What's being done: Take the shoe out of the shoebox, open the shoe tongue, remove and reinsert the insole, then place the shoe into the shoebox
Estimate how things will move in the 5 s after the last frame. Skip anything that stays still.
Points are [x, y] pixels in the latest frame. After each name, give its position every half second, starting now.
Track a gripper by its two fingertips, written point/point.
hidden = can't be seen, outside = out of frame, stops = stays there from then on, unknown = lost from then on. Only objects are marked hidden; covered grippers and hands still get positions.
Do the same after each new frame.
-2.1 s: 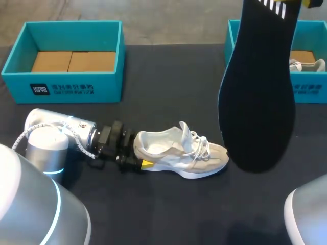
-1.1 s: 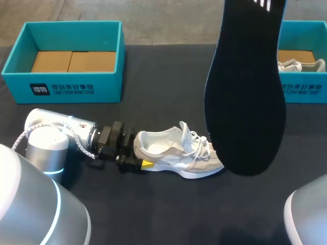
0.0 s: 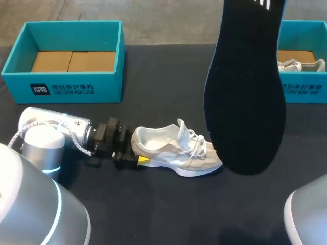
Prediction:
robot's left gripper: [154, 139]/[150, 159] [146, 140]/[141, 160] [136, 137]/[133, 157] [121, 130]/[117, 150] [114, 117]/[108, 137] [115, 111]/[108, 132] [118, 109]/[112, 130] [137, 107]/[130, 130] [153, 110]/[147, 135] [169, 111]/[164, 134] [175, 116]/[171, 138]

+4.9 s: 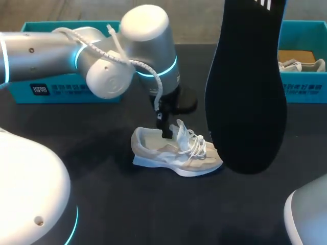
white and beige sneaker: [176, 151] [176, 151] [176, 151] [175, 149] [169, 147] [157, 147] [144, 149] [143, 162] [150, 178] [159, 187] [162, 188]
robot's left gripper: [175, 115]/[170, 137] [177, 123]/[174, 139] [177, 130]/[176, 137] [175, 134]/[175, 135] [170, 130]/[169, 131] [158, 130]/[157, 131] [145, 132]/[144, 132] [147, 146]/[145, 146] [155, 162]/[154, 162] [165, 171]/[164, 171] [168, 177]/[166, 176]

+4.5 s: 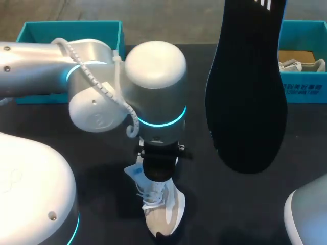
white and beige sneaker: [159, 187] [162, 188] [165, 189] [167, 189] stops
robot's left gripper: [165, 171]/[164, 171] [168, 177]/[166, 176] [169, 178]/[168, 178] [179, 180]/[169, 179] [198, 167]/[168, 169] [203, 126]/[173, 138] [183, 103]/[157, 121] [174, 104]/[152, 126] [174, 102]/[156, 122] [158, 93]/[150, 110] [150, 83]/[148, 101]

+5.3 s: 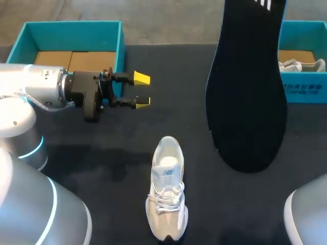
black insole with blue underside: [248, 75] [248, 70] [232, 56] [223, 52] [219, 51] [214, 48] [212, 46] [211, 47] [205, 50] [207, 53] [207, 56]
robot's right gripper: outside outside outside outside outside outside outside outside outside [201, 10]/[201, 11] [201, 14]/[201, 14]

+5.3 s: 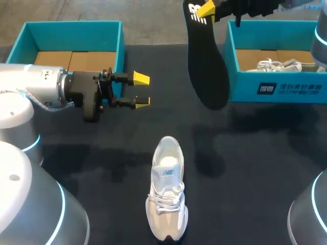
black insole with blue underside: [206, 57] [196, 65] [187, 72] stops
robot's left gripper: [149, 82]/[149, 100] [149, 81]/[149, 100] [149, 81]/[149, 100] [149, 81]/[149, 100] [147, 83]/[151, 101] [151, 78]/[156, 94] [162, 78]/[167, 93] [173, 78]/[176, 89] [178, 76]/[180, 84] [180, 75]/[182, 81] [185, 76]/[185, 79]
robot's right gripper: [198, 16]/[198, 16] [182, 30]/[183, 31] [182, 34]/[182, 35] stops

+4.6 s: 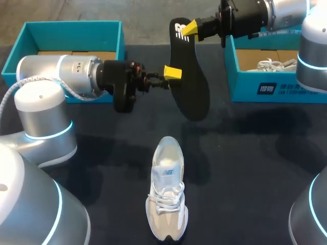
black insole with blue underside: [188, 71] [189, 70] [189, 69] [180, 73] [161, 82] [147, 88] [140, 91] [135, 89] [133, 83] [132, 78] [131, 78]
robot's left gripper: [181, 74]/[183, 80] [185, 77]/[186, 78] [185, 76]/[185, 77] [177, 77]/[177, 78] [156, 83]/[156, 84] [141, 92]/[142, 93] [136, 95]/[137, 96] [131, 91]/[131, 92] [127, 77]/[128, 79] [128, 73]/[128, 75] [128, 72]/[128, 74]
robot's right gripper: [182, 34]/[182, 35] [182, 34]/[182, 34] [181, 32]/[182, 36] [184, 21]/[188, 45] [189, 30]/[193, 57] [194, 38]/[198, 65] [190, 53]/[193, 78] stops

